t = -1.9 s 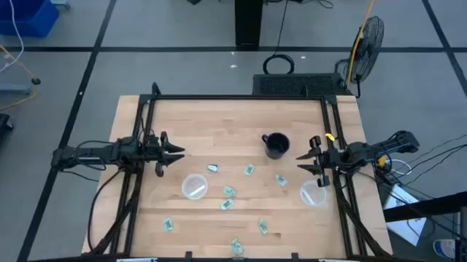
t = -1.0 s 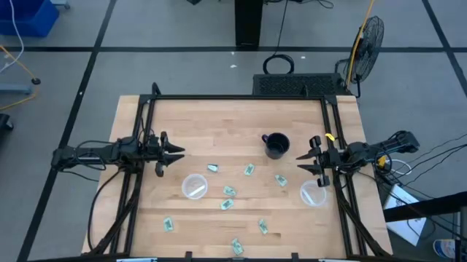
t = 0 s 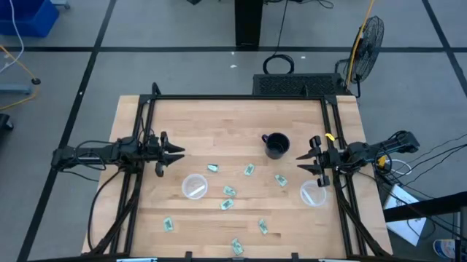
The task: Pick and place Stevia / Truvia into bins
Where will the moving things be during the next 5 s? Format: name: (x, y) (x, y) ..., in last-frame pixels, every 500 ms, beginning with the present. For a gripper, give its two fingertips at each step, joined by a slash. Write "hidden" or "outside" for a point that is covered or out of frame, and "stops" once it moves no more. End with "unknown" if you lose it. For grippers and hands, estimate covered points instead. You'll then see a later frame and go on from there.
robot's left gripper: (185, 151)/(185, 156) (185, 151)/(185, 156) (185, 151)/(185, 156) (185, 151)/(185, 156) (185, 151)/(185, 156) (185, 150)/(185, 155) (184, 147)/(184, 153) (181, 134)/(182, 139) (180, 133)/(181, 138) (200, 148)/(201, 154) (213, 158)/(213, 164)

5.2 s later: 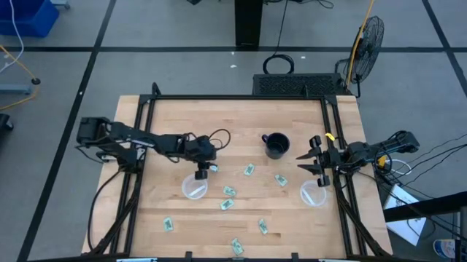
green sweetener packet with dark edge: (212, 168) (214, 168) hidden hidden hidden hidden hidden (197, 185) stops
robot's left gripper: (215, 160)/(215, 165) (216, 165)/(216, 170) (217, 165)/(217, 165) (200, 170)/(200, 170) (199, 183)/(199, 183) (199, 183)/(199, 185) (194, 182)/(194, 186) (178, 204)/(178, 208) (168, 222)/(169, 226) (165, 219)/(166, 224) (165, 216)/(166, 222)

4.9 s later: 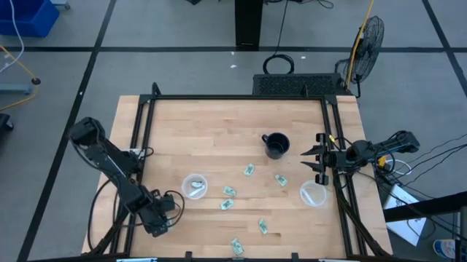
green sweetener packet: hidden (169, 226) (178, 214) (187, 201) (194, 191) stops
robot's left gripper: (165, 216)/(166, 223) (169, 222)/(169, 222) (194, 199)/(194, 199) (196, 182)/(196, 183) (194, 185)/(194, 187) (196, 180)/(196, 186) (213, 157)/(213, 163) (213, 144)/(213, 150) (211, 136)/(211, 142) stops
robot's right gripper: (301, 162)/(301, 156) (301, 162)/(301, 156) (300, 163)/(300, 157) (300, 163)/(299, 157) (299, 163)/(298, 158) (292, 158)/(292, 152) (271, 174)/(271, 168) (278, 182)/(279, 176) (275, 178)/(275, 173) (279, 177)/(279, 173) (277, 176)/(277, 175)

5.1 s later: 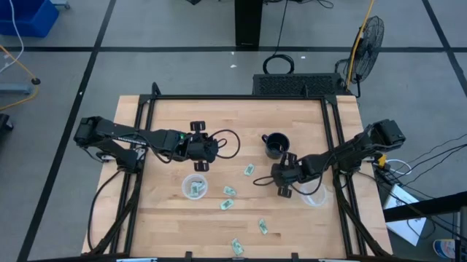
robot's right gripper: (275, 176)/(275, 176) (287, 179)/(287, 179) (311, 190)/(311, 190) (312, 188)/(312, 188) (311, 190)/(313, 187) (309, 192)/(310, 189) (307, 191)/(308, 188) (272, 171)/(273, 168) (251, 170)/(252, 163) (248, 168)/(249, 162) (250, 166)/(252, 159)

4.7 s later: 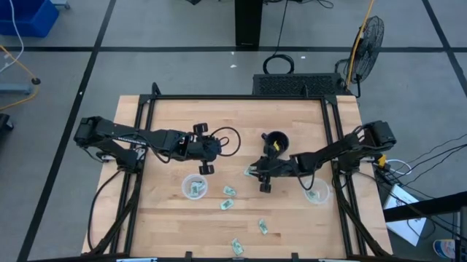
green sweetener packet: (250, 170) (250, 170) hidden hidden hidden hidden (255, 178) (256, 178) hidden hidden hidden
robot's right gripper: (248, 172)/(249, 165) (250, 171)/(252, 164) (249, 168)/(250, 162) (251, 167)/(252, 163) (252, 168)/(252, 168) (251, 172)/(252, 169) (255, 172)/(256, 169) (255, 168)/(255, 168) (274, 178)/(274, 178) (318, 182)/(318, 182) (320, 186)/(320, 186)

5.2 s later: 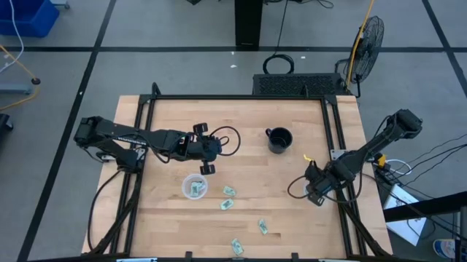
green sweetener packet: (230, 191) (230, 191) (230, 191) (230, 191) (230, 191) (230, 190) hidden (194, 192) stops
robot's left gripper: (217, 143)/(218, 149) (218, 150)/(219, 157) (222, 176)/(221, 182) (229, 182)/(228, 187) (228, 185)/(227, 190) (225, 185)/(225, 185) (201, 171)/(201, 172) (186, 180)/(186, 180) (195, 186)/(195, 186) (197, 182)/(197, 186) (199, 175)/(199, 180)
robot's right gripper: (317, 189)/(317, 188) (316, 190)/(317, 188) (314, 188)/(315, 187) (295, 172)/(295, 171) (283, 176)/(283, 174) (284, 175)/(284, 173) (286, 174)/(286, 172) (287, 173)/(286, 171) (283, 160)/(284, 158) (281, 160)/(282, 158) (264, 175)/(264, 171)

